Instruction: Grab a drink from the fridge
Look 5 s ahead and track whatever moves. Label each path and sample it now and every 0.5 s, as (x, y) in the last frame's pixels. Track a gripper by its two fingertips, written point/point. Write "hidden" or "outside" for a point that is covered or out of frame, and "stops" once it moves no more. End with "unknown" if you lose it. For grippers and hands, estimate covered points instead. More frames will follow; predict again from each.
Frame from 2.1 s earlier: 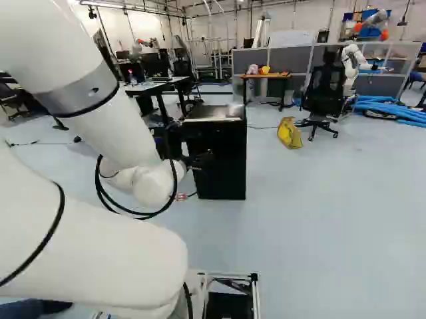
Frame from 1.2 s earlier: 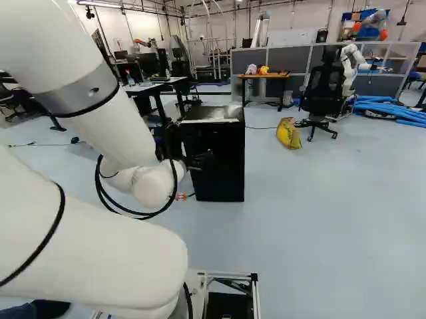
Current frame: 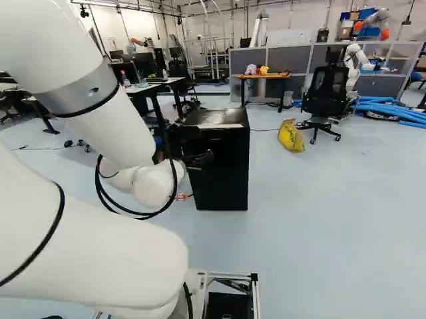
black mini fridge door: (217, 169) (220, 173) (222, 176) (226, 180) (230, 183) (232, 186) stops
black gripper with orange fingertips: (181, 144)/(212, 152) (181, 144)/(212, 152) (181, 144)/(212, 152) (181, 144)/(212, 152) (181, 144)/(212, 152) (181, 144)/(212, 152) (181, 144)/(212, 152) (182, 145)/(214, 153) (176, 146)/(208, 152) (171, 147)/(202, 153) (172, 149)/(201, 153)

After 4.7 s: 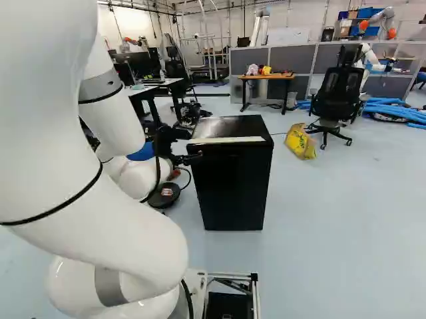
black gripper with orange fingertips: (171, 148)/(202, 153) (172, 150)/(201, 154) (175, 149)/(202, 154) (177, 149)/(203, 154) (181, 151)/(205, 155) (184, 150)/(206, 155) (186, 148)/(207, 154) (186, 147)/(205, 154) stops

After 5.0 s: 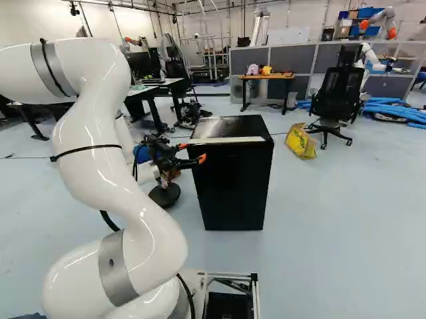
black mini fridge door: (232, 186) (232, 186) (232, 189) (232, 190) (232, 190) (232, 192) (232, 194) (232, 196) (233, 199) (235, 202) (239, 205)
black gripper with orange fingertips: (189, 145)/(206, 156) (190, 145)/(207, 157) (192, 146)/(208, 158) (194, 147)/(209, 159) (195, 149)/(209, 162) (195, 152)/(210, 167) (196, 156)/(210, 172) (198, 161)/(212, 178) (205, 164)/(216, 184) (213, 168)/(219, 191) (221, 174)/(221, 202)

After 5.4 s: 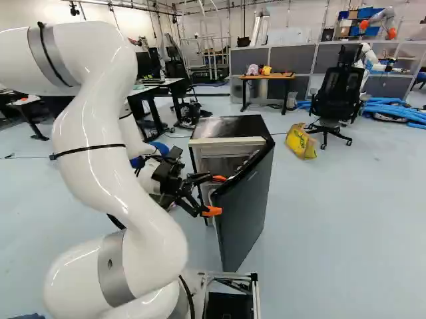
black mini fridge door: (242, 208) (246, 211) (250, 213) (253, 214) (259, 215) (273, 216) (286, 216) (298, 216) (306, 215) stops
black gripper with orange fingertips: (227, 179)/(222, 211) (233, 189)/(220, 223) (238, 196)/(217, 228) (245, 196)/(219, 224) (259, 194)/(228, 219) (279, 191)/(246, 213) (293, 184)/(263, 207) (302, 173)/(278, 200) (307, 167)/(288, 196) (306, 166)/(291, 196) (302, 162)/(293, 194)

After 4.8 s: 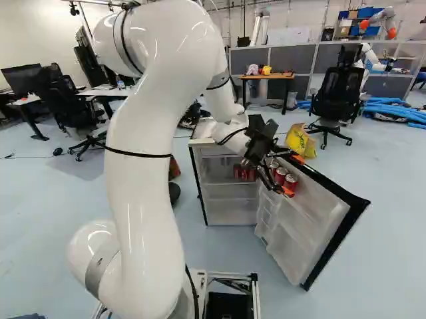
black mini fridge door: (307, 215) (310, 213) (311, 212) (313, 209) stops
black gripper with orange fingertips: (304, 163)/(294, 195) (299, 160)/(292, 191) (300, 159)/(293, 190) (301, 158)/(295, 188) (301, 156)/(298, 186) (296, 151)/(302, 182) (285, 146)/(298, 173) (266, 142)/(287, 164) (242, 142)/(269, 159) (225, 144)/(255, 155) (219, 150)/(249, 159)

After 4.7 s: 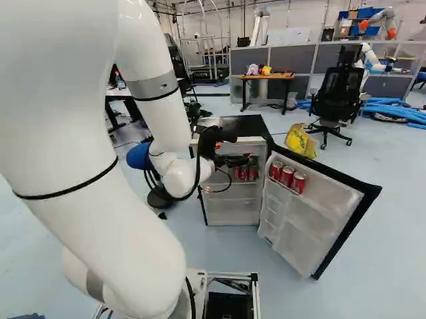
black gripper with orange fingertips: (220, 146)/(251, 154) (218, 153)/(247, 162) (215, 161)/(244, 170) (213, 169)/(240, 177) (216, 172)/(241, 181) (220, 173)/(243, 182) (222, 173)/(244, 182) (224, 173)/(245, 181) stops

